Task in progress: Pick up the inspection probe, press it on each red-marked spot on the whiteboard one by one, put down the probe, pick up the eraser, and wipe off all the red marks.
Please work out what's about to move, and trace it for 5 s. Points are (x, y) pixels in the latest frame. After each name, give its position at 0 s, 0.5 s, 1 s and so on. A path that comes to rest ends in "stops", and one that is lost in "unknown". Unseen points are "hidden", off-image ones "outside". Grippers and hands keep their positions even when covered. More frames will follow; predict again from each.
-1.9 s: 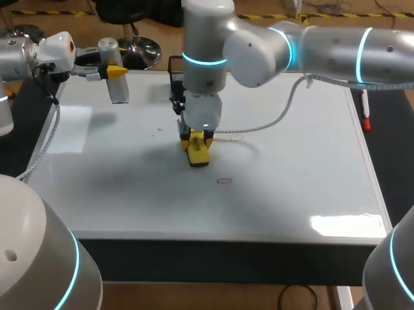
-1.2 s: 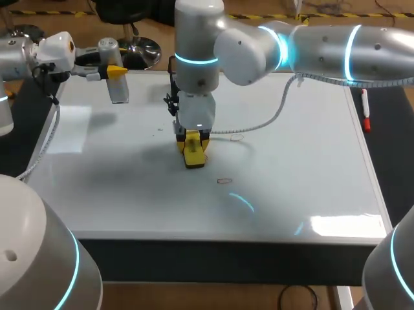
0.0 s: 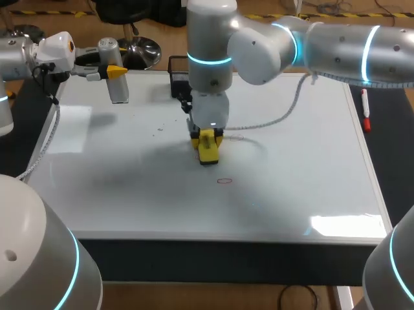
yellow whiteboard eraser: (208, 146) (191, 145) (189, 150) (188, 155) (198, 156) (205, 155) (208, 145) (224, 132) (256, 119) (287, 105) (311, 96)
robot's right gripper: (207, 145) (190, 144) (182, 154) (186, 156) (199, 156) (206, 156) (206, 141) (220, 133) (258, 118) (290, 104) (316, 95)

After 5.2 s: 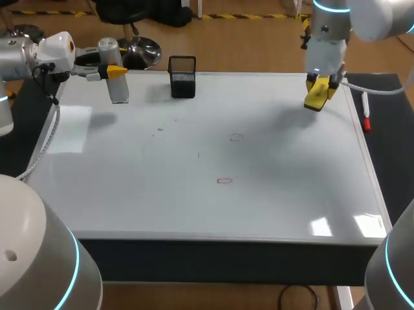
gray inspection probe: (115, 71) (115, 71) (115, 71) (116, 72) (145, 82) (190, 95) (222, 104) (237, 108) stops
robot's left gripper: (122, 59) (122, 59) (122, 59) (122, 59) (152, 70) (201, 86) (235, 95) (248, 101) stops

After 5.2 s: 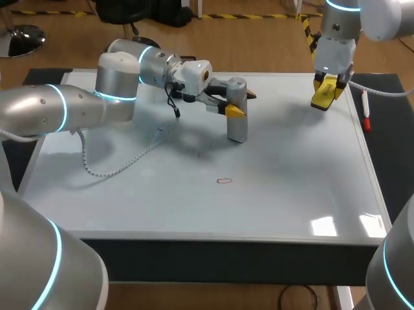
yellow whiteboard eraser: (327, 93) (327, 93) (327, 93) (327, 93) (327, 93) (327, 93) (313, 99) (284, 107) (257, 114) (238, 124) (224, 136)
gray inspection probe: (237, 110) (223, 96) (193, 83) (160, 76) (132, 71) (129, 73) stops
robot's left gripper: (247, 102) (235, 86) (201, 74) (160, 65) (140, 61) stops
robot's right gripper: (328, 93) (328, 93) (328, 93) (328, 93) (328, 93) (328, 93) (319, 97) (283, 107) (257, 113) (235, 120) (224, 134)

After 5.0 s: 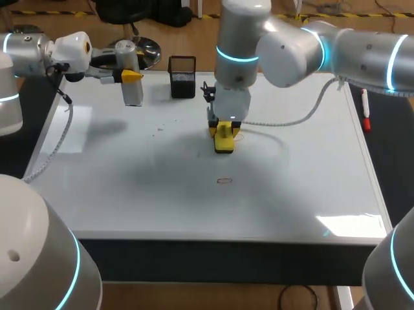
yellow whiteboard eraser: (224, 136) (233, 136) (243, 136) (243, 131) (243, 126) (234, 128) (231, 130) (241, 130) (249, 128) (256, 124) (277, 116)
robot's right gripper: (224, 134) (232, 135) (242, 135) (250, 135) (246, 125) (234, 126) (229, 130) (240, 131) (255, 130) (256, 123) (276, 116)

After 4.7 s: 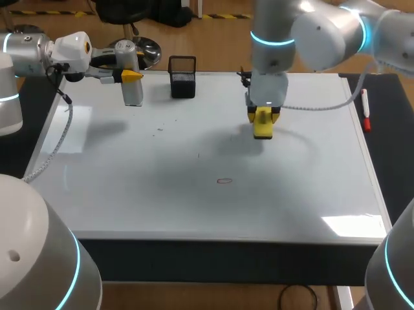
yellow whiteboard eraser: (263, 121) (286, 112) (305, 96) (310, 89) stops
gray inspection probe: (129, 73) (129, 73) (129, 73) (129, 73) (129, 73) (129, 73) (150, 90) (176, 110) (198, 129) (213, 145) (222, 154)
robot's left gripper: (138, 63) (138, 63) (138, 63) (138, 63) (138, 63) (138, 63) (153, 77) (184, 101) (211, 127) (229, 143) (234, 150)
robot's right gripper: (263, 120) (287, 110) (307, 95) (313, 88) stops

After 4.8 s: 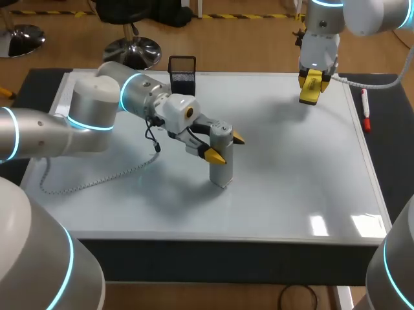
yellow whiteboard eraser: (312, 87) (312, 87) (312, 87) (312, 87) (312, 87) (312, 87) (312, 87) (312, 87) (312, 87) (312, 88) (295, 98)
gray inspection probe: (221, 154) (223, 155) (226, 155) (226, 155) (212, 139) (194, 118) (162, 98) (151, 93) (140, 89) stops
robot's left gripper: (232, 149) (236, 150) (237, 150) (237, 151) (230, 135) (203, 112) (170, 89) (150, 82) stops
robot's right gripper: (314, 87) (314, 87) (314, 87) (314, 87) (314, 87) (314, 87) (314, 87) (314, 87) (314, 87) (314, 87) (300, 100)

